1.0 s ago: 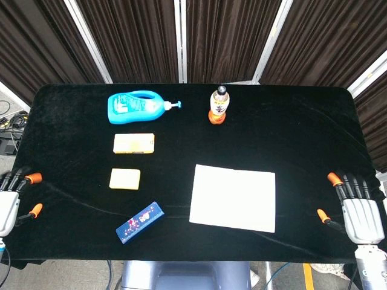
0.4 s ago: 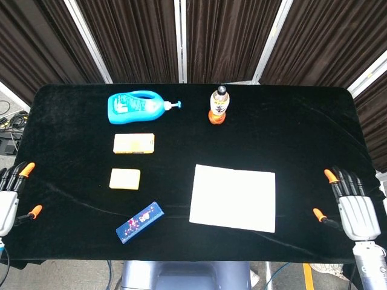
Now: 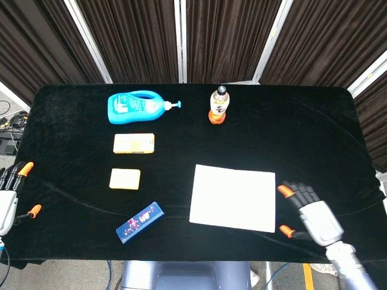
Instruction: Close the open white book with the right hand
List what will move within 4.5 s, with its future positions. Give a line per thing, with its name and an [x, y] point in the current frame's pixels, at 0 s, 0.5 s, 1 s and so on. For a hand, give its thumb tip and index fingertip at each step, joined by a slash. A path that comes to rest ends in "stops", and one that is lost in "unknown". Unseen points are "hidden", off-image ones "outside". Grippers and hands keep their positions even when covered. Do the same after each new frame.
white book: [233, 198] [233, 198] [233, 198] [233, 198] [234, 197] [242, 184] [258, 172] [274, 169] [276, 174] [276, 174]
left robot hand: [40, 205]/[31, 163] [36, 204]/[27, 162] [34, 203]/[24, 160] [30, 201]/[18, 159] [29, 201]/[16, 158] [30, 201]/[17, 159] [33, 202]/[21, 159] [35, 202]/[24, 160] [41, 201]/[32, 159] [47, 200]/[40, 158]
right robot hand: [281, 227]/[279, 187] [240, 239]/[234, 201] [221, 233]/[216, 196] [211, 230]/[206, 195] [210, 225]/[207, 190] [217, 206]/[216, 179] [241, 192]/[250, 166] [272, 186]/[292, 159] [289, 190]/[307, 160] [293, 194]/[306, 161]

